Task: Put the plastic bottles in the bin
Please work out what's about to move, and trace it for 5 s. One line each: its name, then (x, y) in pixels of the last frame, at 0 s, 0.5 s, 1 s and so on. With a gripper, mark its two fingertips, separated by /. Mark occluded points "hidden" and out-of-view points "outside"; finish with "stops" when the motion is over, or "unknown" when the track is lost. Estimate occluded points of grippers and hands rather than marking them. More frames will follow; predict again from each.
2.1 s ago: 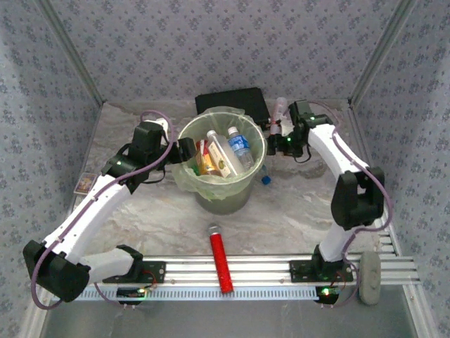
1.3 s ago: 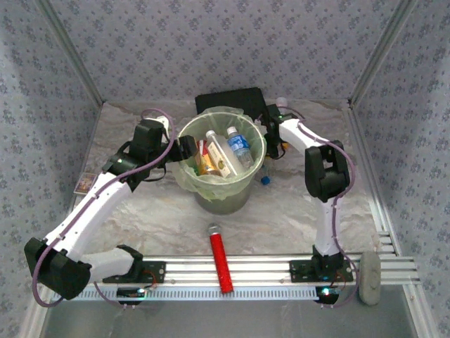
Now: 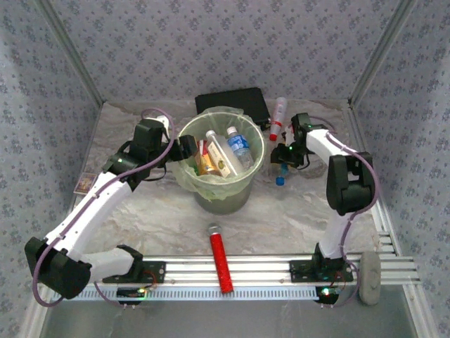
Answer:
clear bottle with blue cap: (284, 162) (268, 137) (246, 119) (210, 134) (206, 150) (199, 154) stops
left gripper: (195, 150)/(193, 144) (192, 146)/(190, 138) (188, 145)/(186, 137) (183, 155)/(181, 148) (183, 155)/(181, 148) (184, 154)/(182, 147) stops
right gripper: (275, 160)/(289, 163) (261, 136)/(274, 136) (240, 120)/(252, 117) (201, 133)/(214, 130) (201, 143)/(214, 141) (202, 146)/(214, 144) (209, 144)/(221, 143) (234, 128)/(246, 128) (257, 116)/(270, 118) (275, 120)/(289, 125) (286, 125)/(300, 130)

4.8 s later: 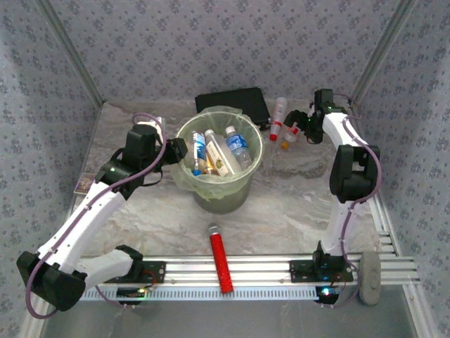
clear bottle with yellow cap and red label: (292, 131) (293, 132) (294, 134) (298, 126) (282, 113) (238, 126) (233, 142) stops
right gripper: (286, 123)/(300, 129) (286, 126)/(301, 132) (286, 130)/(301, 135) (289, 124)/(303, 129) (274, 115)/(288, 116) (230, 131)/(244, 128) (223, 142)/(239, 140) (226, 137)/(242, 135) (222, 137)/(239, 135) (240, 124)/(256, 124) (271, 110)/(285, 112)

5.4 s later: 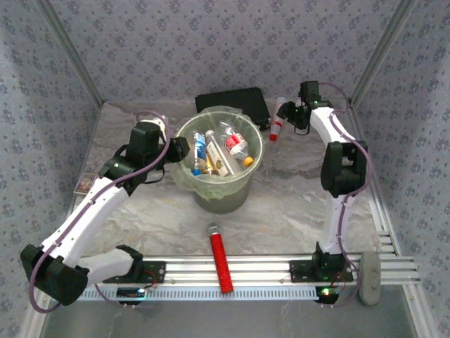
white bottle with red cap: (278, 118) (279, 118) (280, 119) (291, 110) (275, 98) (247, 117) (217, 144) (210, 148) (211, 149) (217, 146) (223, 147)
right gripper: (277, 113)/(290, 118) (274, 113)/(288, 118) (274, 113)/(287, 119) (285, 106)/(298, 111) (272, 96)/(284, 98) (243, 111)/(257, 112) (213, 132)/(227, 133) (203, 137)/(218, 136) (198, 137)/(216, 136) (208, 136)/(225, 134) (212, 137)/(230, 135)

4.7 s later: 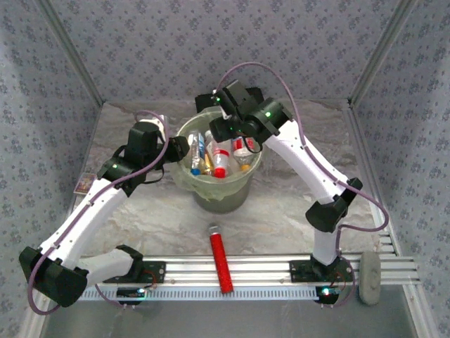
left gripper: (188, 150)/(186, 143) (188, 150)/(186, 143) (188, 150)/(186, 143) (186, 145)/(183, 134) (185, 139)/(179, 126) (146, 149)/(102, 156) (140, 171)/(98, 184) (142, 166)/(103, 178) (152, 162)/(114, 168) stops
right gripper: (212, 135)/(229, 134) (212, 139)/(231, 136) (210, 136)/(229, 134) (235, 130)/(248, 125) (259, 125)/(268, 117) (289, 154)/(295, 146) (294, 170)/(301, 162) stops

